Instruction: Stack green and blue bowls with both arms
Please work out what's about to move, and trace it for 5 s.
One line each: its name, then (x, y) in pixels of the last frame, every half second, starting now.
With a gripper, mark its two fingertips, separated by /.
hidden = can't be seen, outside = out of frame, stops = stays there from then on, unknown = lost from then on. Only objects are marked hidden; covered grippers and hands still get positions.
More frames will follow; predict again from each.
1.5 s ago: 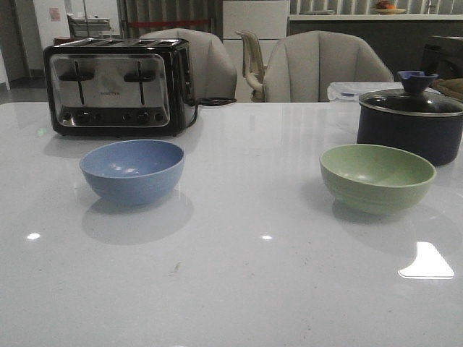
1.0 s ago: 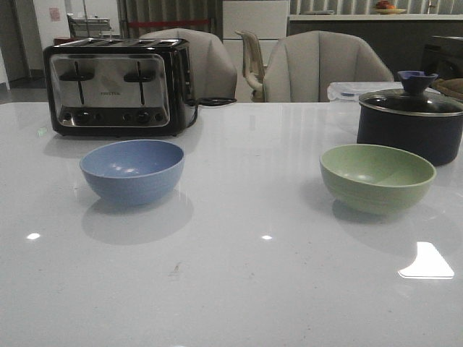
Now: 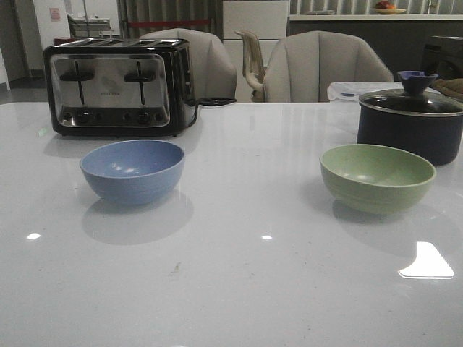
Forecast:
green bowl: (378, 179) (378, 179) (378, 179) (378, 179) (378, 179) (371, 168) (361, 149) (265, 182) (248, 206) (245, 212) (245, 212)
robot's right gripper: outside outside outside outside (433, 151)/outside (404, 188)/(430, 190) (409, 168)/(425, 169) (301, 179)/(315, 177) (270, 210)/(298, 208) (286, 118)/(320, 112) outside

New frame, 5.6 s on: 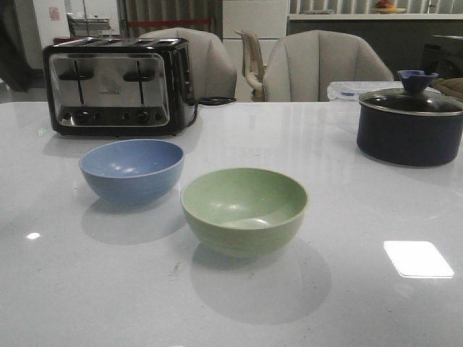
blue bowl: (132, 171) (132, 171) (130, 159) (127, 139) (183, 107) (221, 149) (245, 193) stops
robot's left gripper: outside/(20, 99) (77, 153)/(113, 158) (102, 174)/(124, 177) (95, 151)/(104, 153) (139, 85)/(148, 87) (208, 162)/(216, 164) (198, 154)/(233, 164) (114, 60)/(157, 65) outside outside outside

